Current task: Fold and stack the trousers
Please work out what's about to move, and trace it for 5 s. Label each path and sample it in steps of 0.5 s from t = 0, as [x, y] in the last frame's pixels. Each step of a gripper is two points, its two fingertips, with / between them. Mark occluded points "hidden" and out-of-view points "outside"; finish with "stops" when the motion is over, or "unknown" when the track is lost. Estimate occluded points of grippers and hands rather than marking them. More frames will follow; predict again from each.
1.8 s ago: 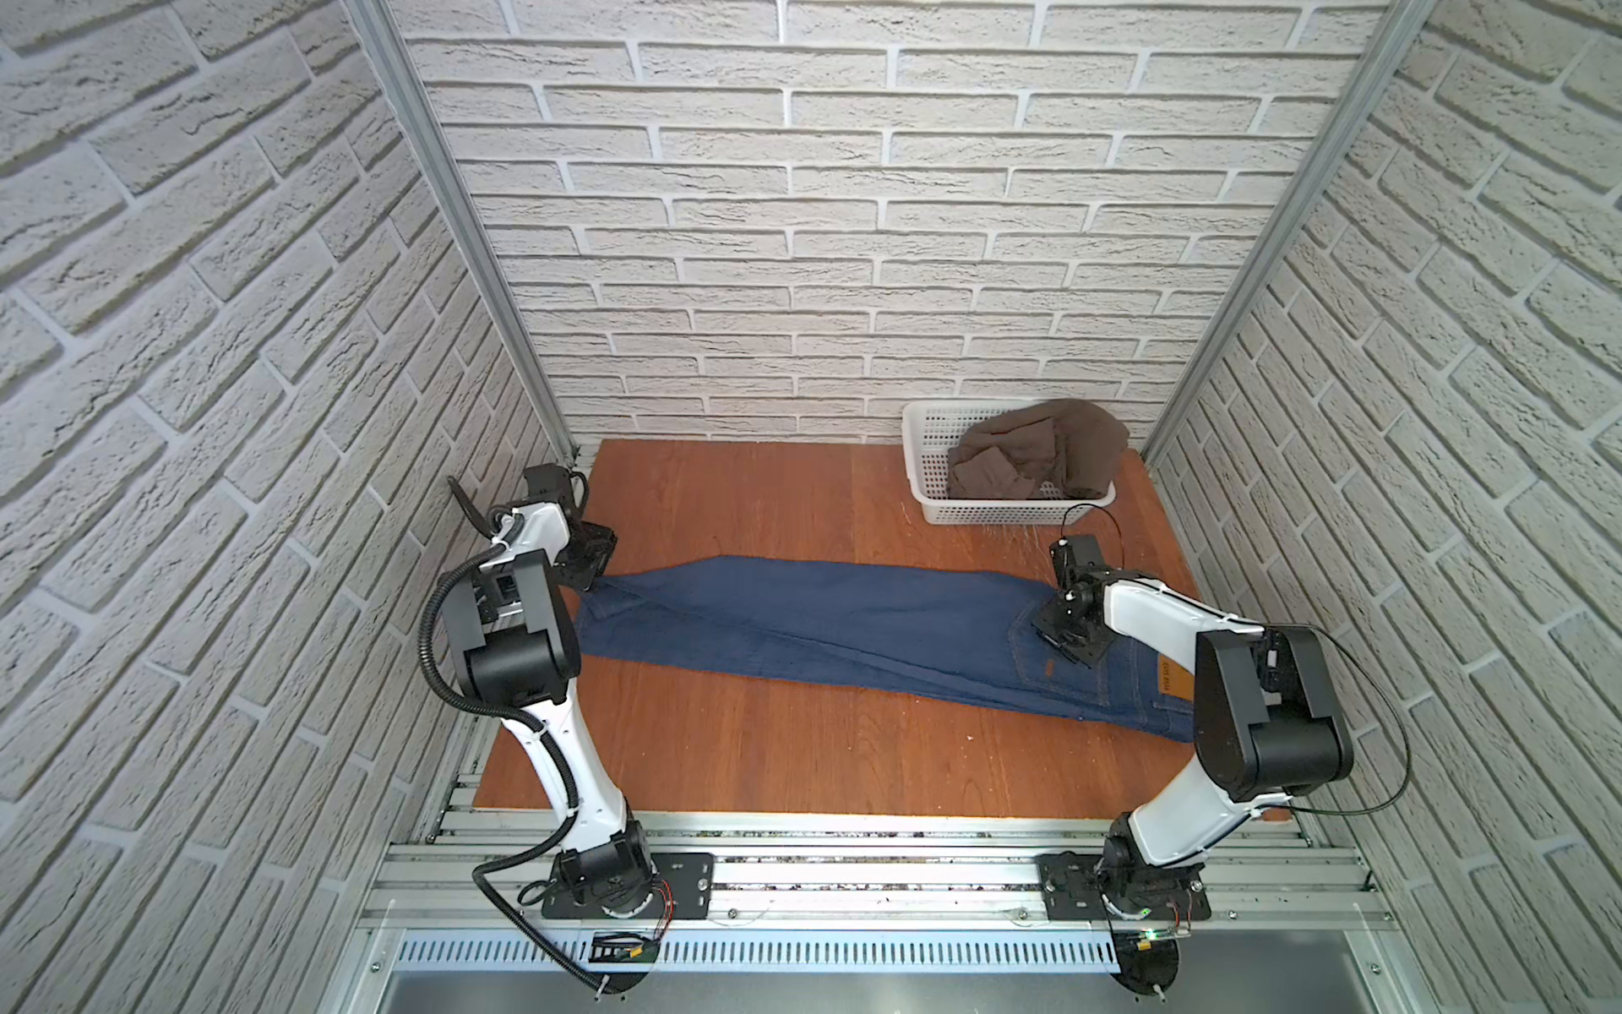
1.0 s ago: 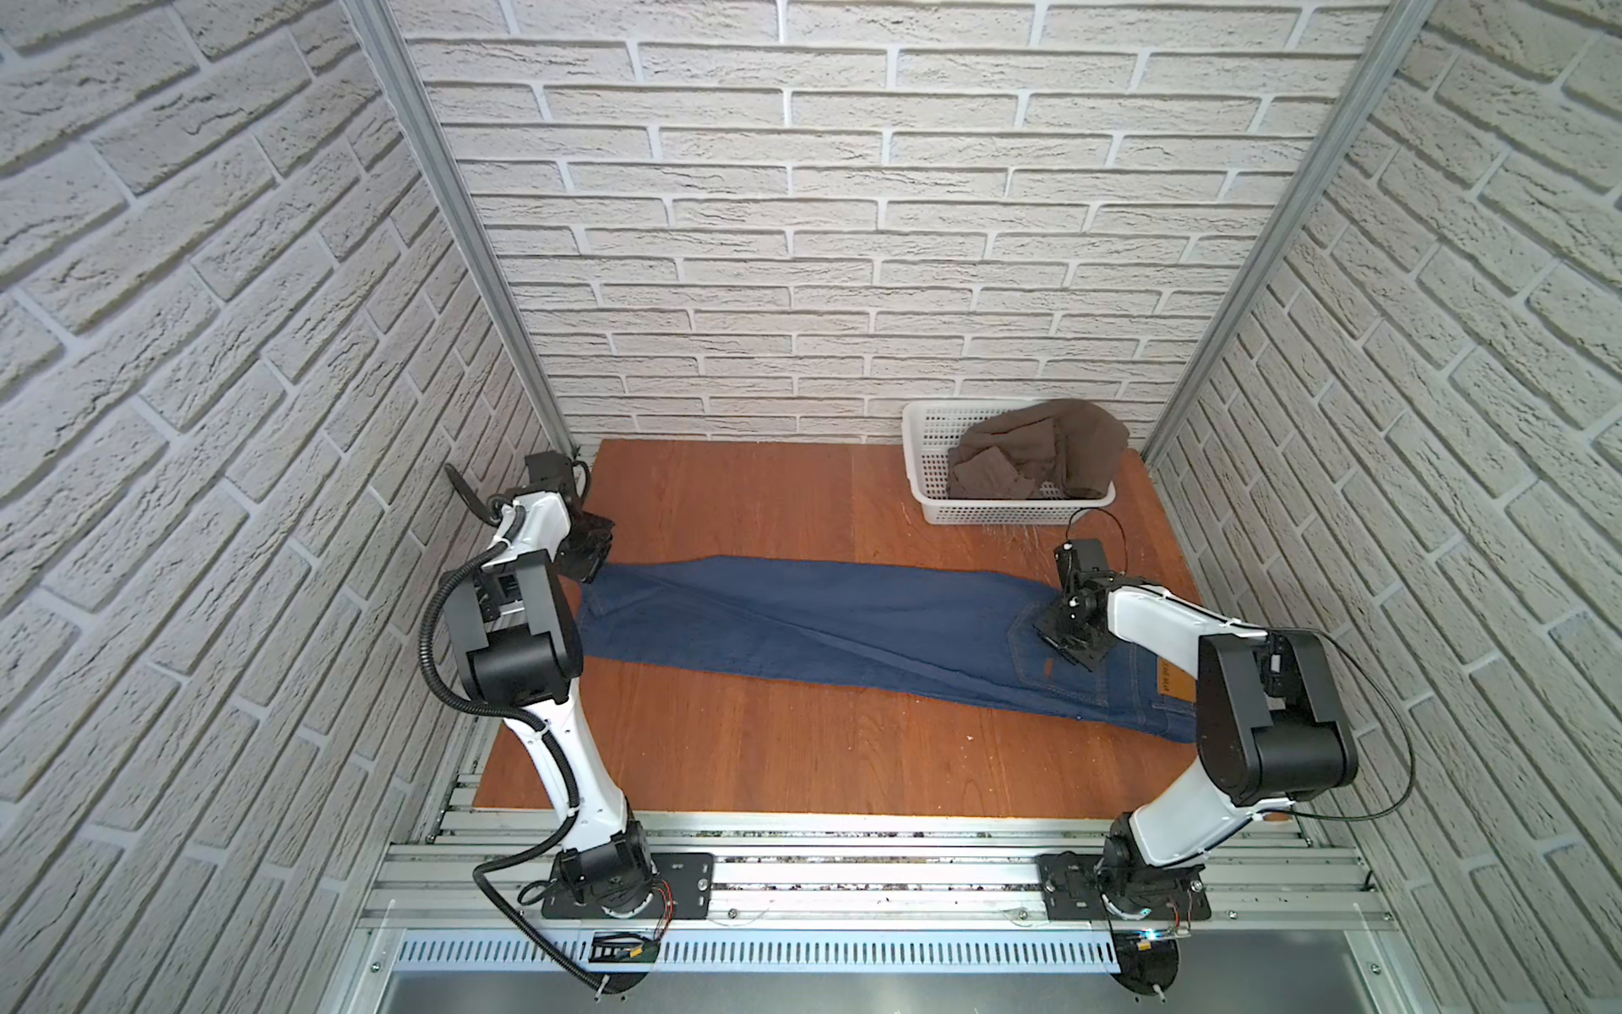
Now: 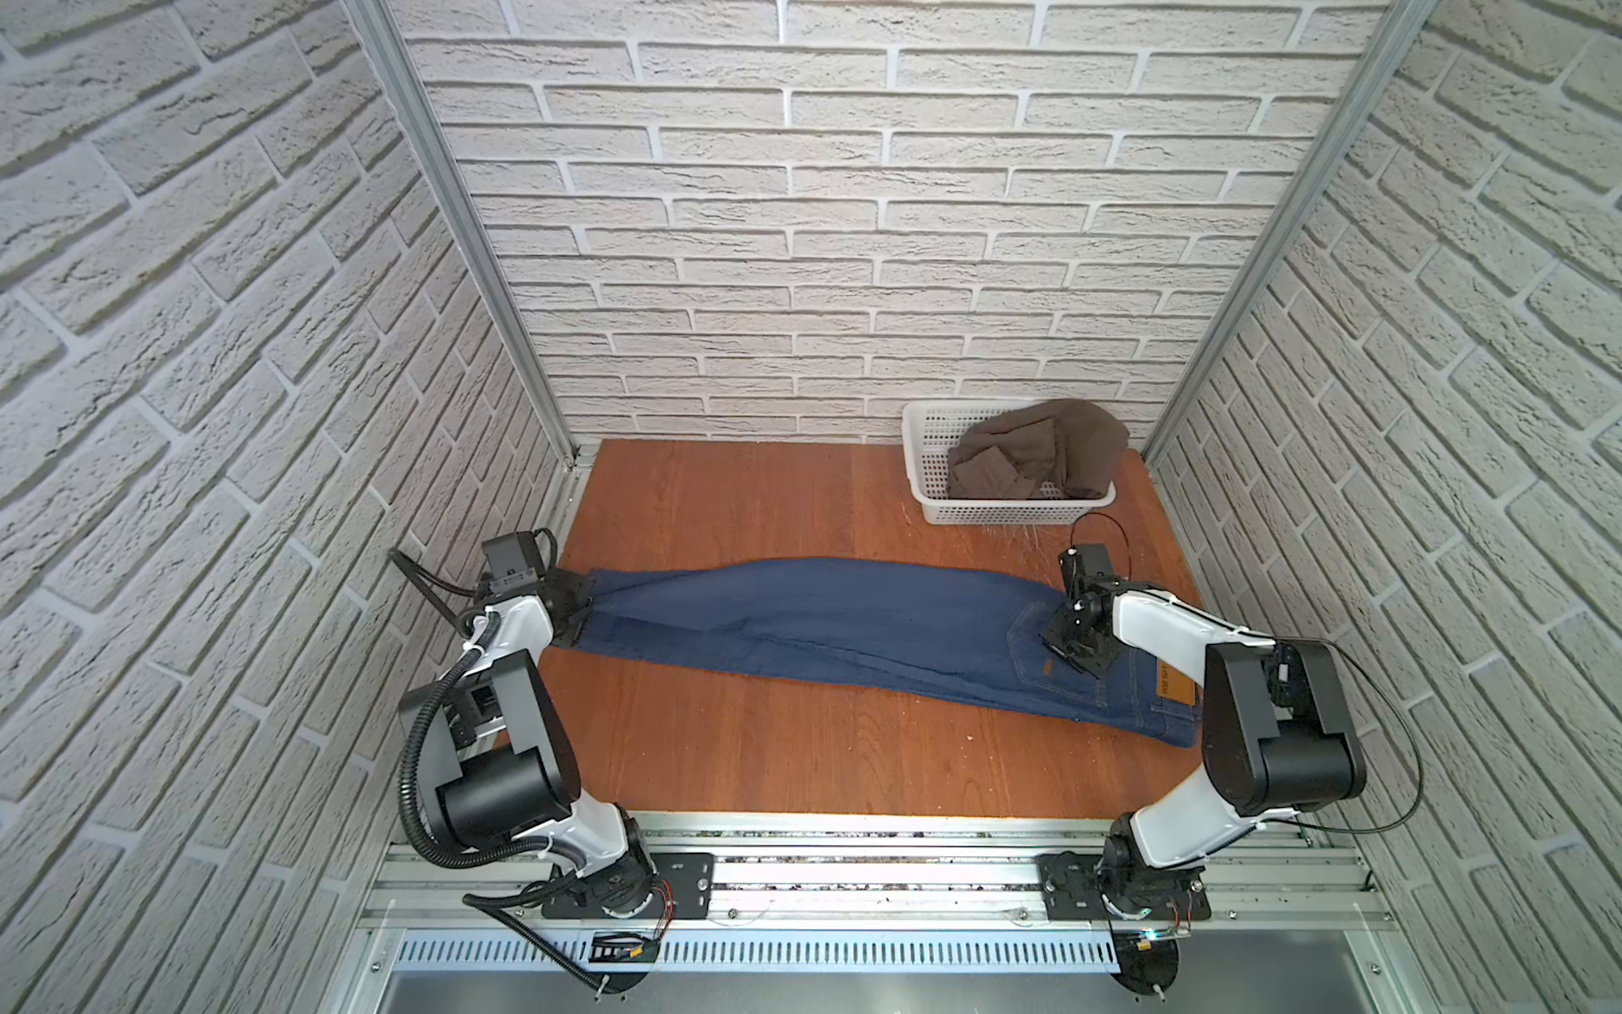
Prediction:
left gripper: [583, 616]/[588, 606] [581, 588]/[586, 577] [580, 586]/[585, 575] [580, 586]/[585, 575] [580, 575]/[585, 565] [576, 497]/[581, 487] [582, 643]/[587, 633] [571, 614]/[576, 604] [585, 655]/[590, 645] [566, 644]/[571, 632] [550, 635]/[561, 596]
right gripper: [1044, 639]/[1090, 672] [1032, 651]/[1078, 686] [1039, 684]/[1080, 735] [1040, 684]/[1077, 739] [1048, 674]/[1080, 722] [1080, 610]/[1099, 642] [1075, 663]/[1109, 707] [1072, 664]/[1110, 712] [1068, 683]/[1110, 737] [1069, 669]/[1124, 739] [1065, 646]/[1116, 701]

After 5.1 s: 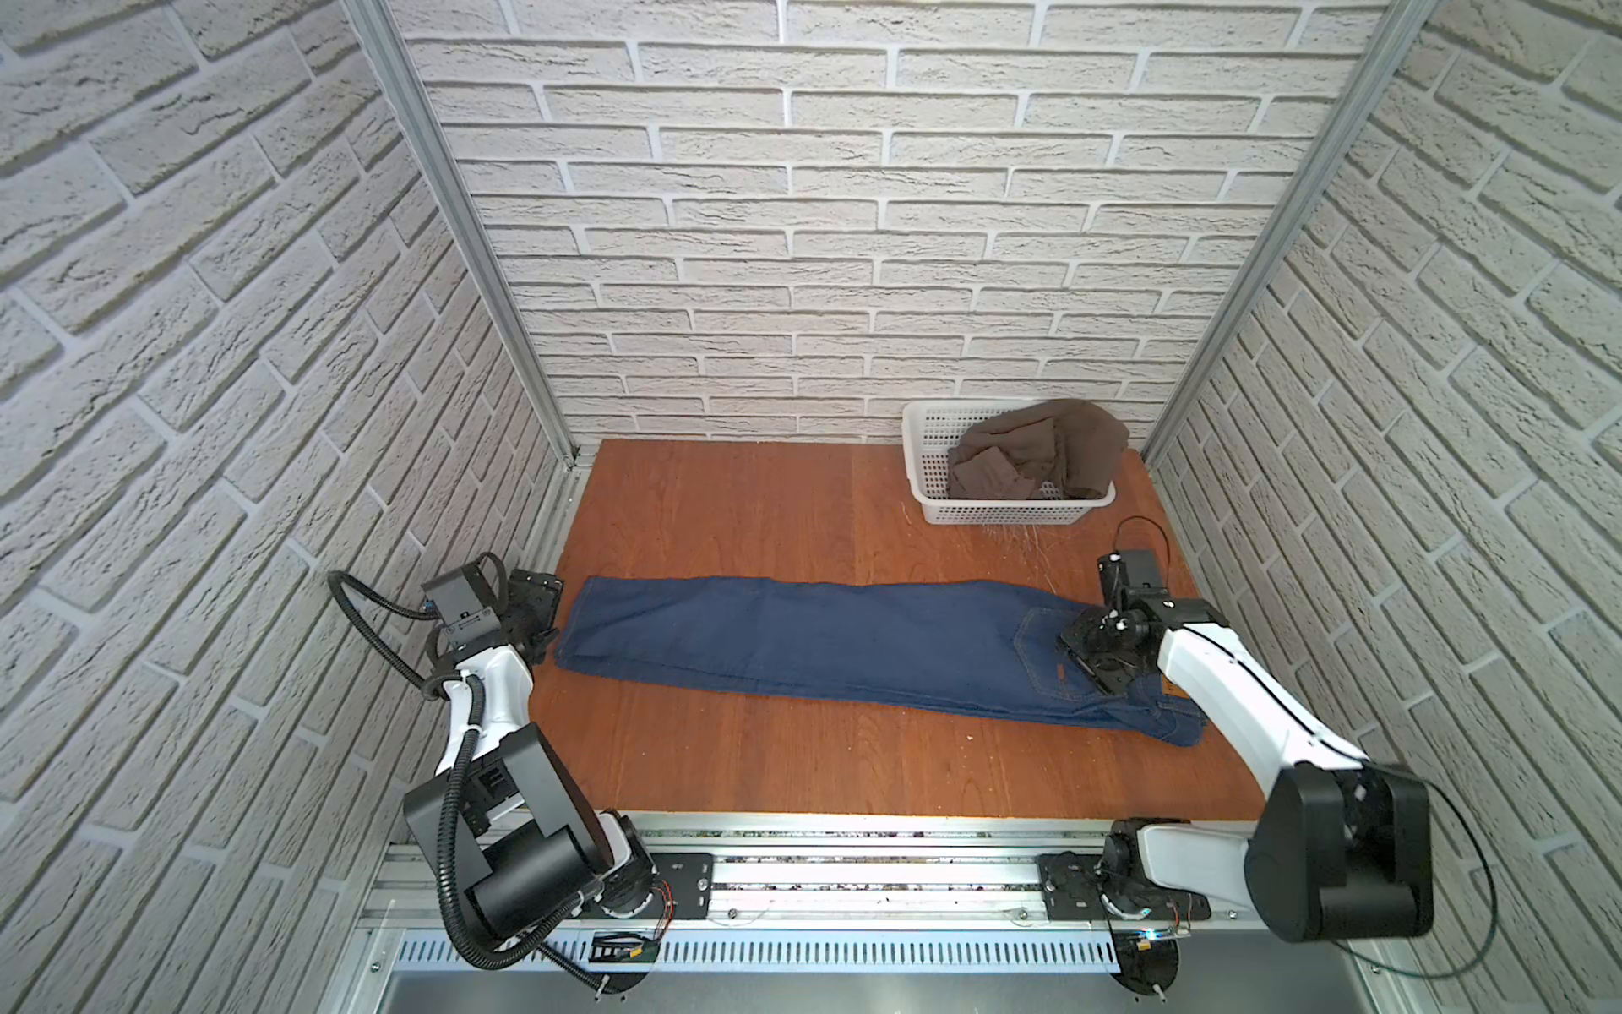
blue jeans: [879, 644] [879, 644] [879, 644] [879, 644] [879, 644] [879, 643] [879, 642] [846, 638] [827, 637] [845, 639] [866, 639]
left gripper: [547, 634]/[560, 588] [540, 627]/[560, 571] [559, 629]/[600, 566] [562, 614]/[603, 575] [573, 617]/[603, 597] [578, 613]/[600, 599] [581, 605]/[595, 593] [556, 582]/[566, 572] [552, 568]/[563, 558] [596, 567]/[607, 557] [674, 580]/[686, 570]
right gripper: [1064, 641]/[1113, 692] [1048, 632]/[1098, 673] [1063, 626]/[1114, 665] [1060, 631]/[1106, 669] [1049, 633]/[1095, 671] [1041, 633]/[1086, 672] [1033, 632]/[1078, 672] [1021, 628]/[1068, 668] [1017, 619]/[1065, 658] [1008, 612]/[1057, 650] [1003, 619]/[1054, 657]

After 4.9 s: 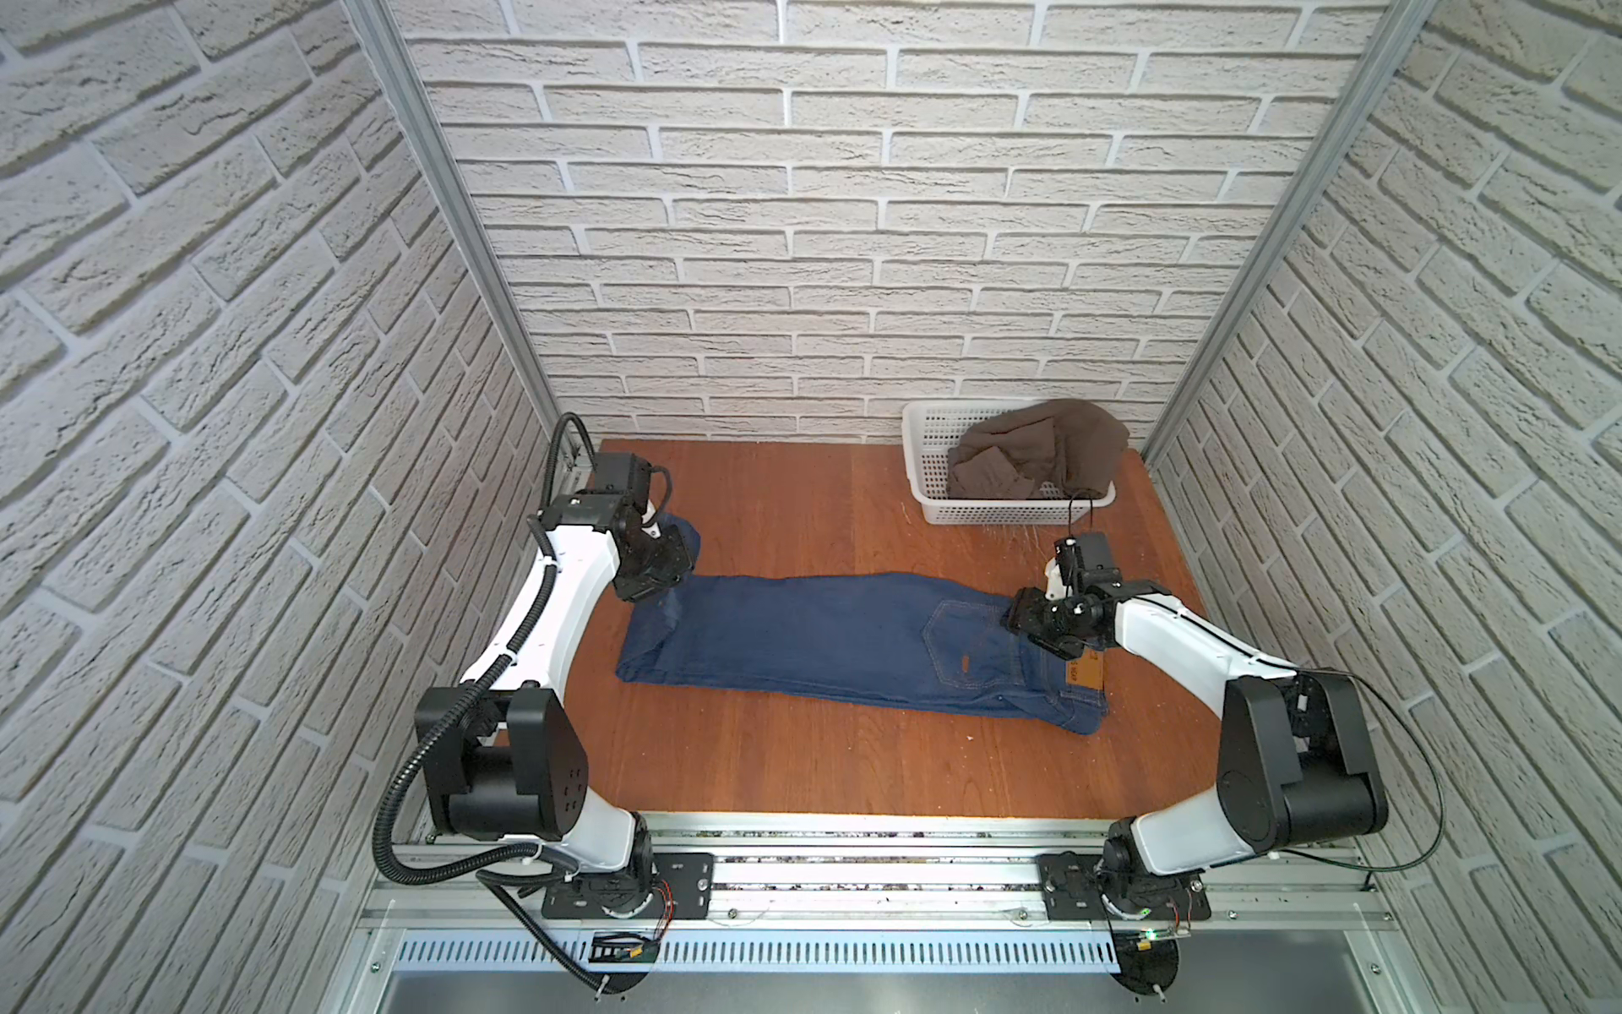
left gripper: [666, 578]/[679, 568] [720, 591]/[732, 581] [769, 605]/[781, 597] [799, 612]/[812, 605] [812, 627]/[824, 619] [828, 637]/[840, 630] [811, 608]/[850, 581] [718, 602]/[754, 568] [669, 622]/[704, 585] [661, 653]/[702, 613] [664, 659]/[707, 624]
right gripper: [1004, 619]/[1054, 657] [996, 621]/[1049, 659] [992, 623]/[1046, 659] [991, 624]/[1044, 659] [991, 624]/[1044, 661] [989, 624]/[1044, 662] [962, 615]/[1012, 647] [906, 630]/[950, 656] [882, 641]/[922, 662] stops

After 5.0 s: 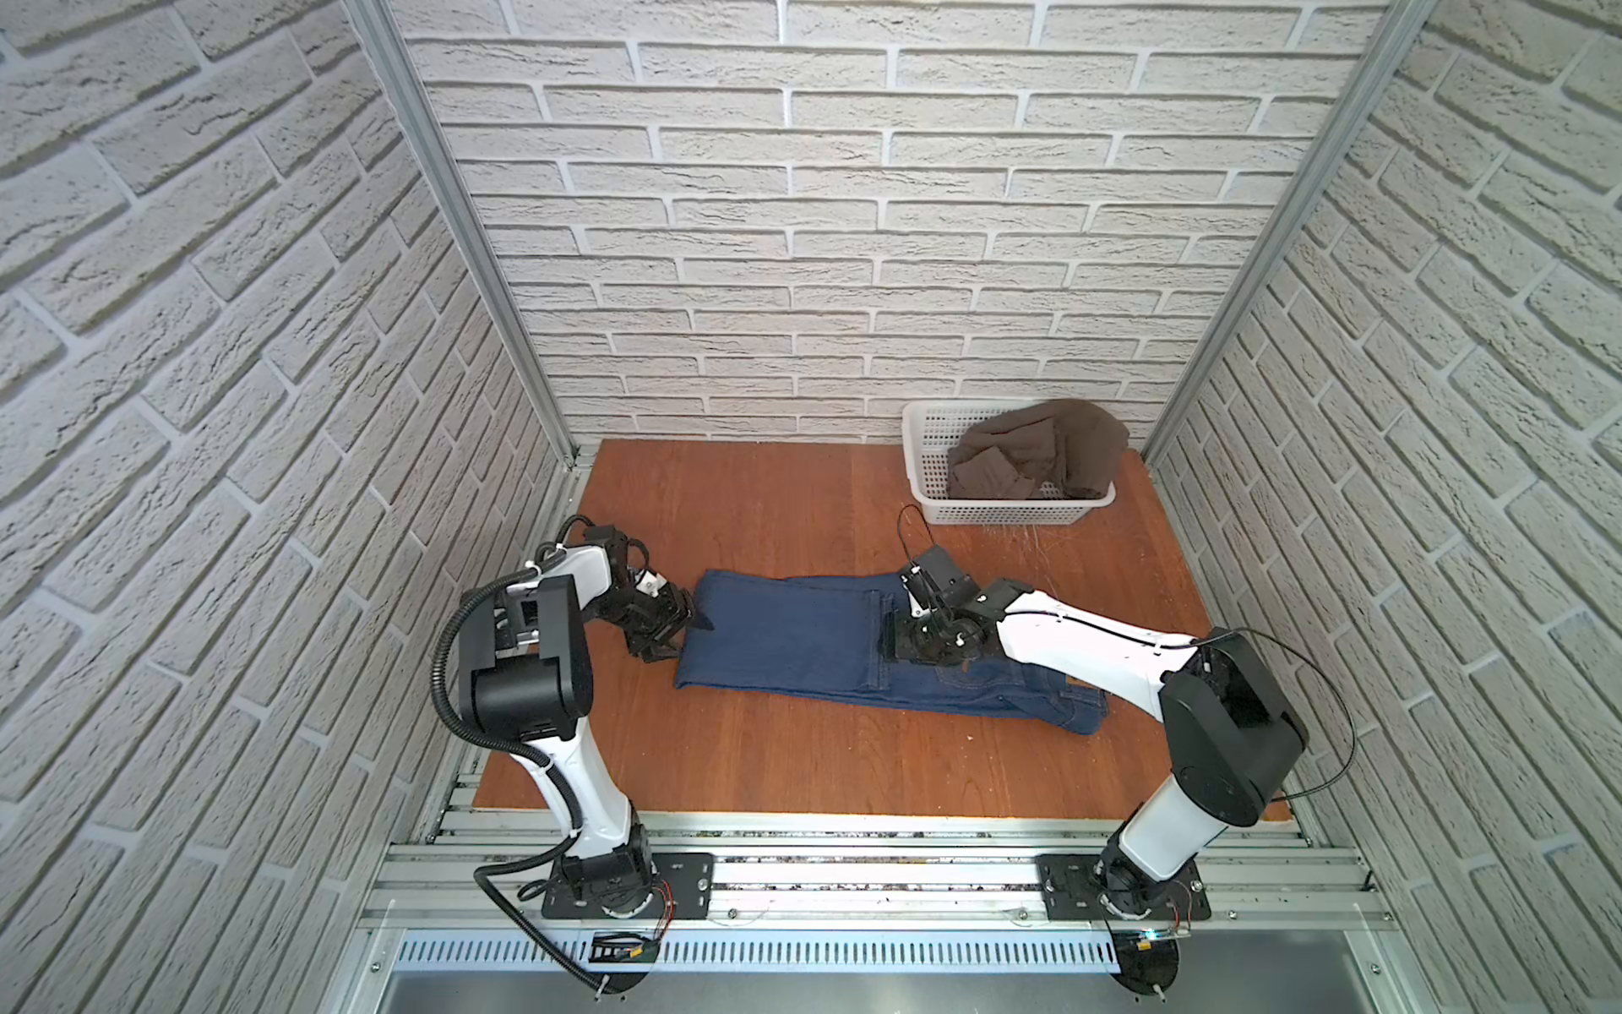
blue jeans: [892, 644] [892, 644] [859, 641] [817, 637] [773, 634] stops
left gripper: [664, 659]/[707, 624] [681, 649]/[701, 634] [655, 638]/[669, 627] [618, 628]/[631, 615] [585, 621]/[596, 608] stops
right gripper: [882, 644]/[922, 664] [878, 646]/[918, 666] [889, 639]/[928, 660] [905, 630]/[941, 653] [956, 636]/[983, 659] [966, 669]/[1001, 703] [961, 679]/[991, 707] [968, 619]/[981, 634] [971, 646]/[983, 659] [971, 679]/[988, 695] [979, 631]/[988, 650]

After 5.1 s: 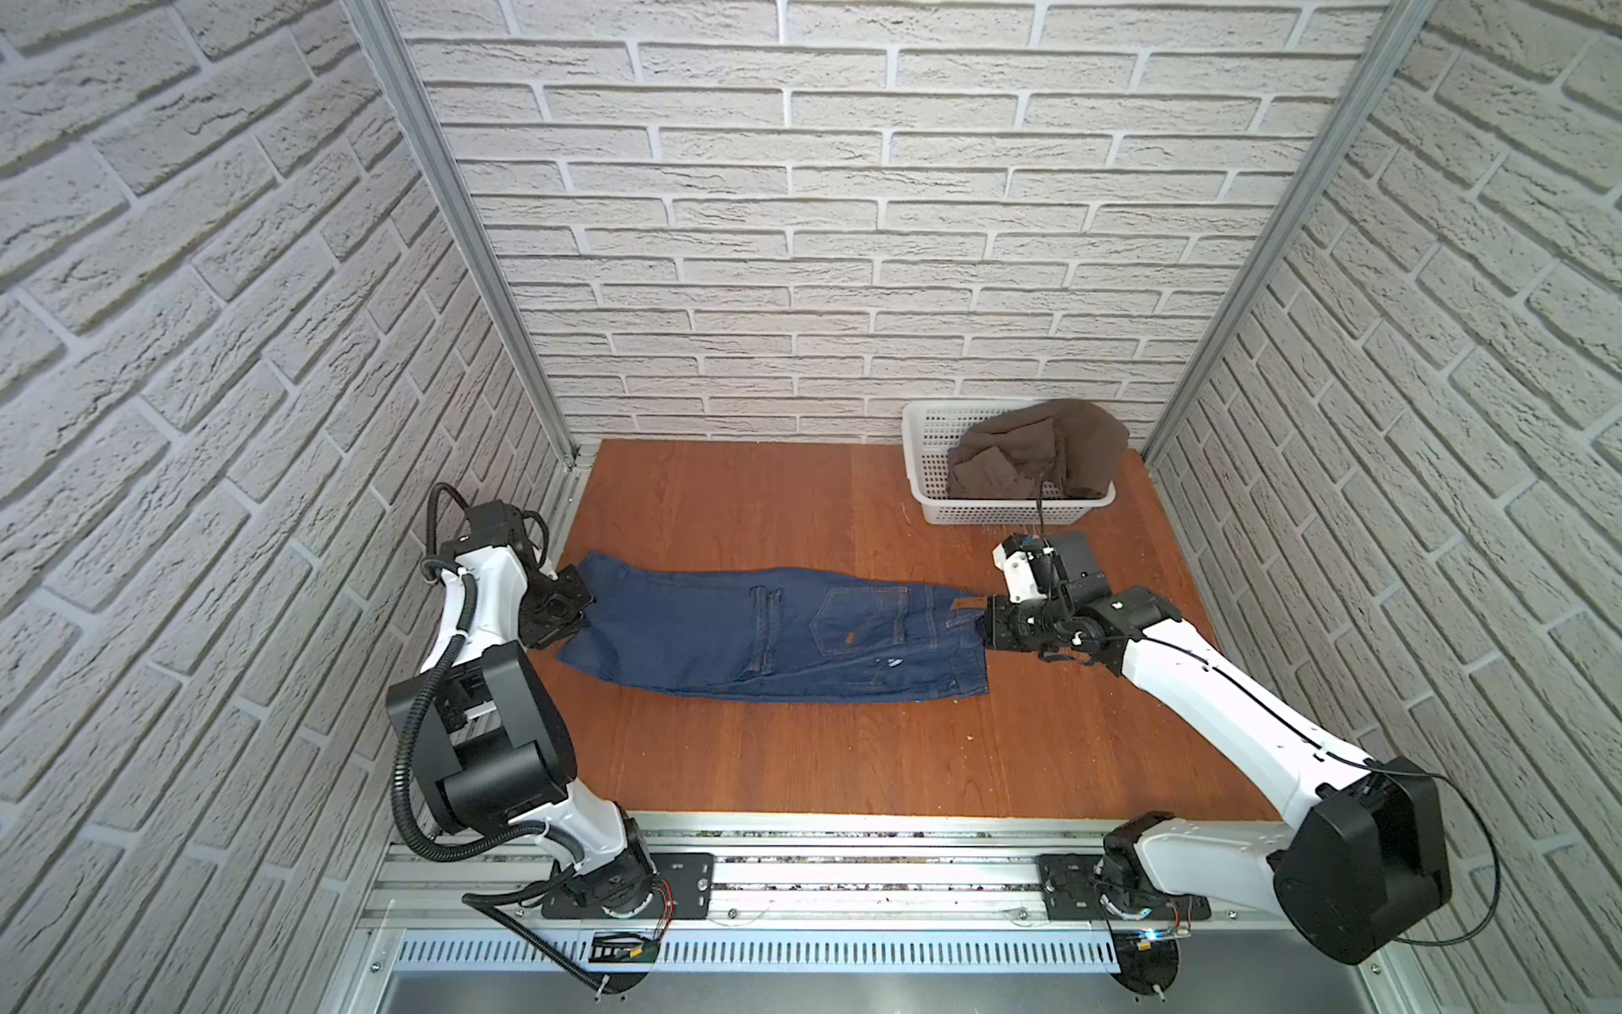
blue jeans: [770, 634] [766, 634] [763, 634] [759, 631] [750, 624] [788, 629] [799, 629] [809, 629] stops
left gripper: [578, 621]/[588, 608] [576, 621]/[586, 608] [573, 621]/[583, 608] [568, 613]/[579, 600] [558, 593]/[568, 581] [629, 570]/[639, 558] [715, 585]/[727, 575] [798, 601]/[811, 593] [851, 620]/[864, 613] [868, 631]/[881, 624] [876, 634]/[888, 626]
right gripper: [981, 621]/[988, 641] [974, 656]/[984, 677] [961, 647]/[979, 667] [950, 641]/[973, 656] [950, 641]/[966, 654] [945, 639]/[961, 651] [929, 637]/[944, 649] [914, 636]/[929, 646] stops

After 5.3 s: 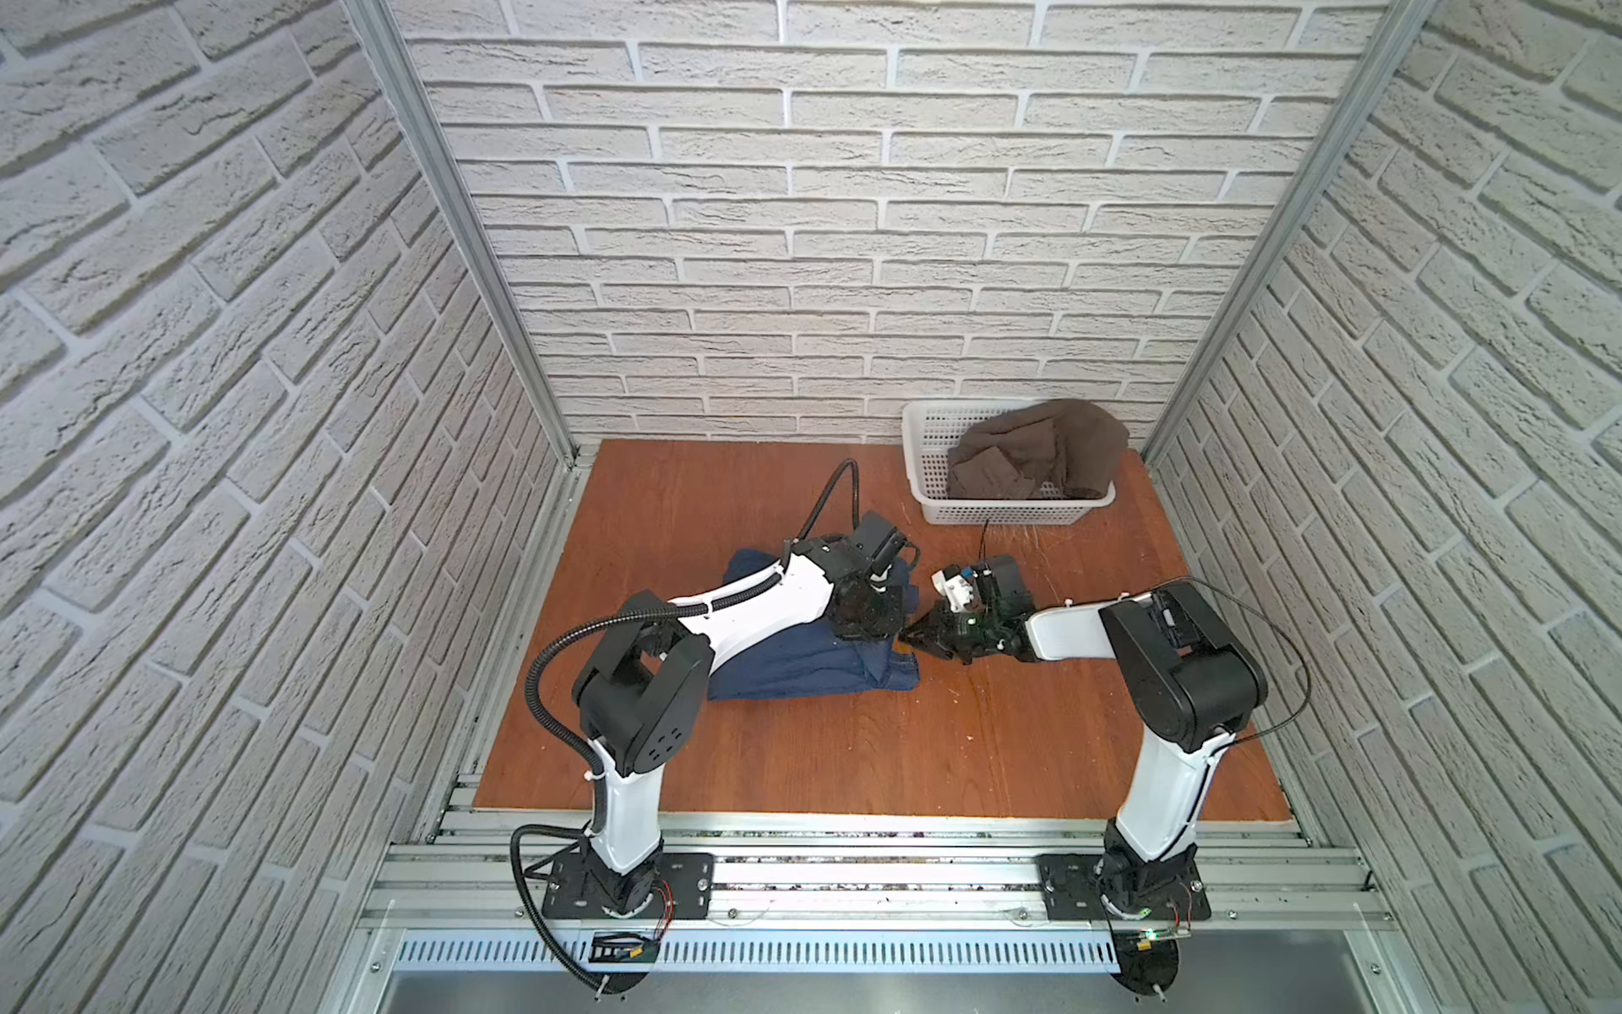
left gripper: [879, 636]/[892, 629] [884, 636]/[906, 619] [867, 613]/[907, 588] [778, 628]/[821, 607] [742, 635]/[783, 613] [731, 615]/[771, 591] [725, 601]/[761, 575] [763, 598]/[805, 575] [820, 683]/[844, 653] [810, 676]/[831, 658] [801, 667]/[821, 657]
right gripper: [902, 634]/[917, 646] [905, 634]/[920, 646] [928, 634]/[950, 649] [898, 640]/[923, 653] [895, 655]/[921, 668] [893, 618]/[919, 632] [906, 604]/[931, 619] [903, 587]/[926, 607] [923, 600]/[944, 627] [927, 608]/[948, 636] [928, 613]/[950, 641]

